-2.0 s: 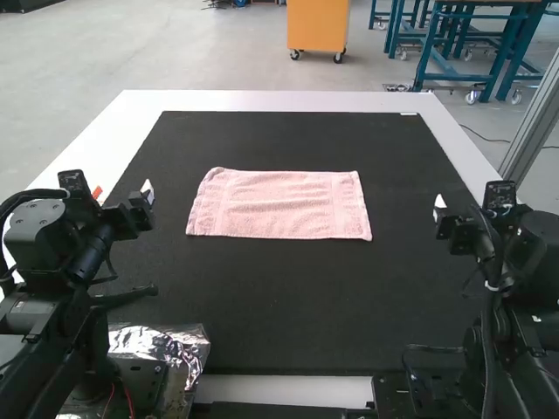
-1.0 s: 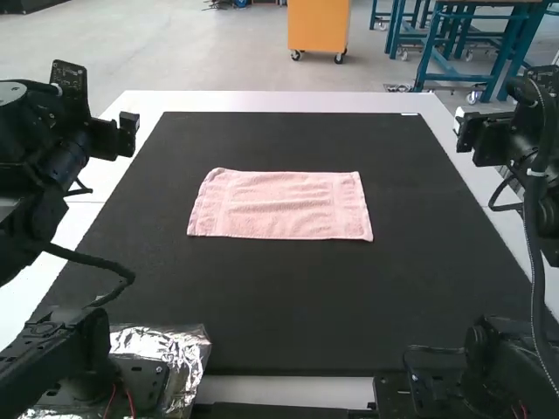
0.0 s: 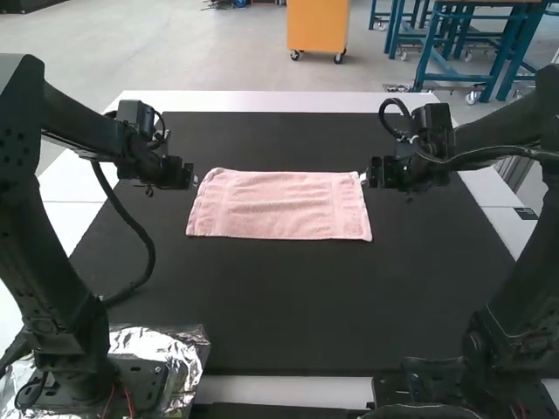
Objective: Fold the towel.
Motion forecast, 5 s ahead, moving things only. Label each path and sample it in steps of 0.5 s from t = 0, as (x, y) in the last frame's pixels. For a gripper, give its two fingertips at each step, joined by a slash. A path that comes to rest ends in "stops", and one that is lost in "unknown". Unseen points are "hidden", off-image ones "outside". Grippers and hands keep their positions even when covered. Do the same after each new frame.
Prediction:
pink towel: (279, 204) (279, 204) (279, 204) (279, 204) (279, 204) (279, 204) (278, 204) (278, 206) (277, 211) (276, 218) (276, 223)
robot's left gripper: (159, 184)/(194, 183) (169, 186)/(202, 185) (183, 182)/(214, 182) (184, 185)/(214, 185) (188, 184)/(208, 185) (203, 185)/(203, 185) (202, 176)/(202, 176) (192, 177)/(192, 177) (187, 178)/(187, 178) (183, 203)/(183, 203) (162, 217)/(197, 218)
robot's right gripper: (361, 180)/(392, 179) (350, 189)/(379, 186) (346, 186)/(374, 183) (342, 184)/(369, 180) (347, 186)/(363, 183) (354, 185)/(354, 185) (352, 179)/(352, 179) (361, 175)/(361, 175) (365, 181)/(365, 181) (369, 208)/(369, 208) (357, 230)/(387, 227)

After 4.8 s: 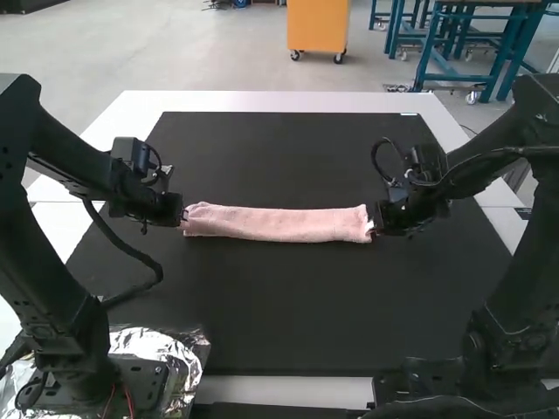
pink towel: (276, 223) (276, 223) (276, 223) (276, 223) (283, 222) (307, 218) (286, 218) (267, 218) (257, 218) stops
robot's left gripper: (172, 218)/(188, 219) (159, 194)/(195, 194) (159, 194)/(195, 193) (159, 194)/(195, 192) (167, 192)/(202, 191) (172, 181)/(207, 180) (172, 178)/(207, 177) (172, 174)/(207, 173) (160, 176)/(196, 174) (157, 173)/(193, 172) (156, 172)/(193, 171)
robot's right gripper: (366, 229)/(376, 229) (357, 215)/(387, 211) (354, 218)/(382, 215) (351, 219)/(376, 215) (361, 220)/(361, 220) (377, 200)/(377, 200) (303, 194)/(303, 194) (255, 202)/(255, 202) (227, 204)/(237, 201) (216, 166)/(242, 161) (256, 179)/(256, 179)

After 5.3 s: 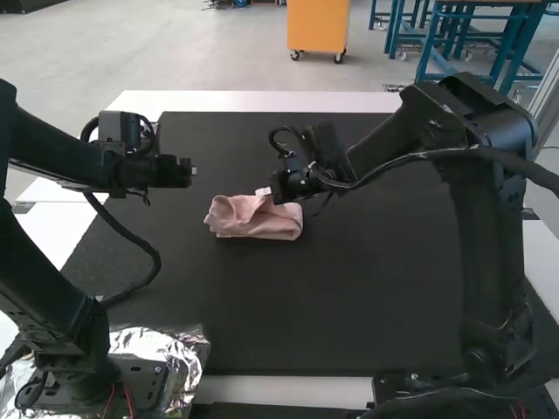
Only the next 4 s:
robot's left gripper: (156, 171)/(192, 170) (155, 169)/(192, 168) (155, 169)/(192, 168) (149, 149)/(187, 147) (130, 97)/(174, 96) outside outside (87, 139)/(144, 149) (95, 204)/(139, 190)
robot's right gripper: (257, 193)/(257, 193) (248, 212)/(248, 212) (230, 225)/(230, 225) (220, 183)/(232, 183) (265, 34)/(295, 42) outside outside (476, 128)/(545, 127) (448, 200)/(502, 202)

